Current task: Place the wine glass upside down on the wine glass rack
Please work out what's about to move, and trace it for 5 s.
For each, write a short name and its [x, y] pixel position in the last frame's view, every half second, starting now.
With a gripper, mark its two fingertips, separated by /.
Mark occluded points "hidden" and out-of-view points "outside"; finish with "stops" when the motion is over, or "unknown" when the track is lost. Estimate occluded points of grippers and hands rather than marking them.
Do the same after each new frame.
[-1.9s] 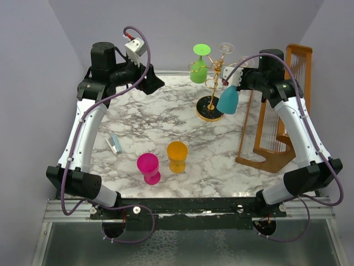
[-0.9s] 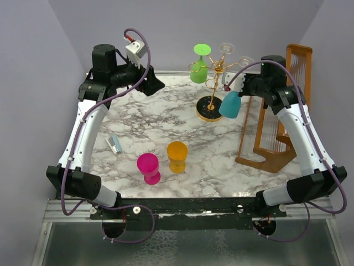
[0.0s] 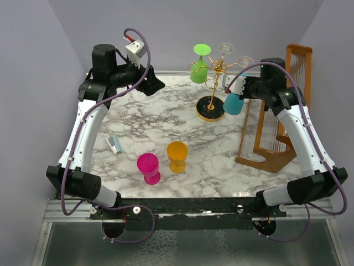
orange wine glass: [177, 156] [177, 156] [177, 156] [177, 156] [177, 156] [177, 156] [179, 156] [179, 139] [180, 110] [182, 84] [185, 76]
robot's left gripper: [152, 74]/[165, 84] [152, 74]/[164, 84] [152, 77]/[165, 86] [166, 93]/[175, 106] [179, 128]/[181, 144] [182, 144]/[182, 148] [181, 145]/[181, 146] [183, 134]/[183, 134] [172, 97]/[172, 97] [172, 75]/[173, 75] [174, 67]/[174, 68]
robot's right gripper: [246, 86]/[246, 83] [245, 89]/[246, 83] [246, 94]/[248, 84] [240, 99]/[247, 83] [236, 99]/[243, 81] [235, 101]/[242, 84] [236, 100]/[244, 84] [244, 81]/[258, 67] [241, 65]/[257, 53] [215, 80]/[224, 72] [210, 82]/[215, 79]

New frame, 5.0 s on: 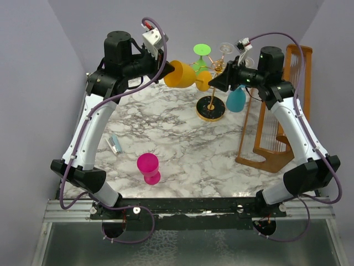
orange wine glass: [185, 75] [186, 75] [188, 78] [190, 80] [194, 81] [194, 86] [192, 91] [197, 93] [199, 93] [201, 92] [204, 93]
robot's left gripper: [174, 67]/[174, 68] [175, 67]/[175, 67] [175, 70]/[177, 72] [164, 71]/[173, 83] [146, 65]/[162, 82] [135, 61]/[153, 75] [134, 61]/[153, 76] [135, 62]/[154, 76] stops
robot's right gripper: [209, 82]/[214, 79] [207, 82]/[209, 81] [209, 81]/[209, 81] [213, 76]/[214, 75] [218, 70]/[219, 69] [214, 69]/[215, 68] [209, 70]/[209, 69] [210, 74]/[210, 73] [211, 74]/[211, 73] [214, 73]/[214, 72] [216, 74]/[216, 73]

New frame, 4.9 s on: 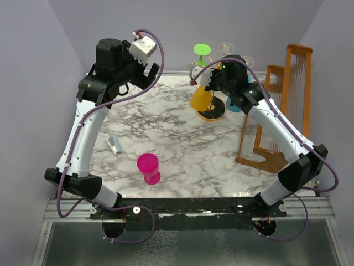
orange wine glass: [203, 93] [205, 93] [206, 97] [206, 101] [207, 103] stops
pink wine glass: [149, 167] [149, 167] [149, 167] [149, 167] [149, 167] [149, 167] [149, 167] [149, 167] [149, 167] [154, 160] [159, 140]
robot's left gripper: [137, 63]/[155, 77] [138, 63]/[156, 78] [139, 65]/[156, 79] [139, 66]/[156, 80] [142, 70]/[158, 84] [148, 80]/[161, 96] [148, 105]/[154, 125] [152, 138]/[151, 156] [155, 152]/[154, 163] [155, 156]/[155, 157] [160, 132]/[160, 132]
robot's right gripper: [215, 74]/[215, 73] [218, 73]/[219, 72] [220, 77]/[220, 76] [217, 82]/[217, 81] [217, 87]/[217, 85] [216, 92]/[216, 87] [215, 98]/[216, 89] [214, 107]/[215, 96] [214, 108]/[215, 97] [215, 108]/[216, 97] [214, 94]/[218, 82]

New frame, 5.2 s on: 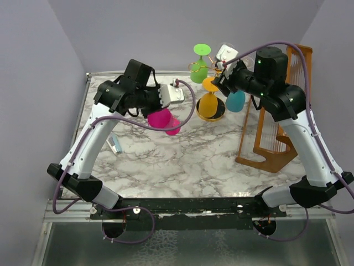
pink wine glass: [163, 120] [169, 76] [175, 69] [180, 72] [182, 73] [185, 72] [188, 68] [191, 63] [184, 64] [175, 67] [178, 66]
robot's left gripper: [162, 110]/[162, 111] [160, 67]/[161, 68] [165, 61]/[165, 61] [170, 63]/[170, 64] [172, 65]/[172, 66] [173, 66]/[174, 67] [161, 59]/[176, 75] [135, 52]/[157, 69] [122, 52]/[146, 67] stops
robot's right gripper: [211, 81]/[220, 67] [196, 77]/[204, 68] [194, 72]/[201, 68] [199, 75]/[204, 72] [201, 76]/[203, 75] [204, 75]/[205, 75] [213, 69]/[214, 68] [217, 52]/[218, 51] [208, 48]/[209, 47] [189, 55]/[190, 54] [196, 50]/[196, 49]

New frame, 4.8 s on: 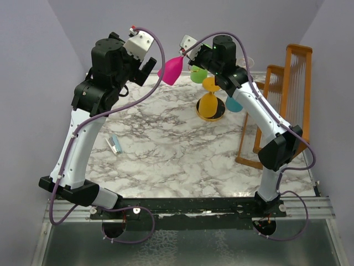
pink wine glass: [175, 66] [181, 66] [187, 73] [189, 74] [191, 75] [193, 78] [193, 82] [190, 83] [188, 84] [189, 87] [188, 88]
robot's right gripper: [192, 51]/[193, 50] [198, 51]/[199, 50] [201, 58]/[202, 57] [204, 59]/[204, 58] [206, 58]/[206, 57] [207, 61]/[207, 60] [205, 66]/[206, 65] [203, 65]/[203, 64] [200, 65]/[201, 64] [200, 67]/[200, 66] [199, 70]/[200, 68]

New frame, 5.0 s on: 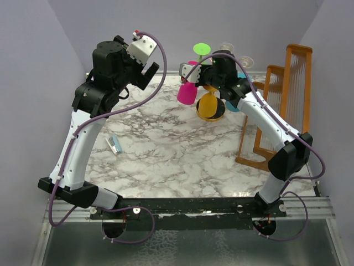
robot's left gripper: [125, 55]/[148, 71] [126, 55]/[148, 71] [126, 55]/[148, 71] [126, 55]/[148, 72] [126, 57]/[148, 73] [129, 69]/[150, 82] [117, 70]/[141, 78] [113, 81]/[137, 88] [108, 83]/[133, 89] [98, 83]/[124, 88] [95, 85]/[121, 90]
robot's right gripper: [199, 70]/[200, 68] [198, 72]/[199, 69] [196, 74]/[197, 70] [193, 74]/[194, 70] [190, 81]/[191, 76] [212, 72]/[219, 63] [223, 71]/[246, 55] [242, 76]/[268, 64] [243, 88]/[268, 74] [246, 91]/[271, 77] [255, 93]/[282, 80]

